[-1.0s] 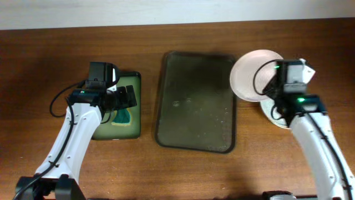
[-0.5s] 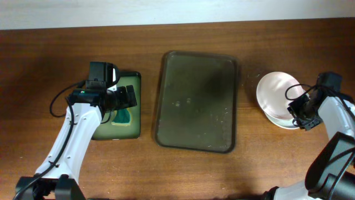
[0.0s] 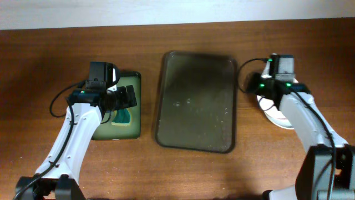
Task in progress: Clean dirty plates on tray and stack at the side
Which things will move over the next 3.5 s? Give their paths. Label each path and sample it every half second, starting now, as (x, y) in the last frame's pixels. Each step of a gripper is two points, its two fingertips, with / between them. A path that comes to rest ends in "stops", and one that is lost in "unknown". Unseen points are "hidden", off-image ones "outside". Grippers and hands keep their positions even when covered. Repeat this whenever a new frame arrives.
pale pink plate: (281, 97) (283, 100) (288, 105) stops
robot's left gripper: (106, 103)/(132, 97) (106, 103)/(132, 97) (106, 103)/(132, 97) (106, 103)/(132, 97) (106, 103)/(132, 97) (103, 98)/(130, 92) (84, 121)/(114, 118) (92, 129)/(119, 124)
robot's right gripper: (255, 83)/(255, 84) (260, 95)/(264, 96) (186, 111)/(214, 99) (252, 111)/(282, 113) (247, 120)/(273, 120) stops

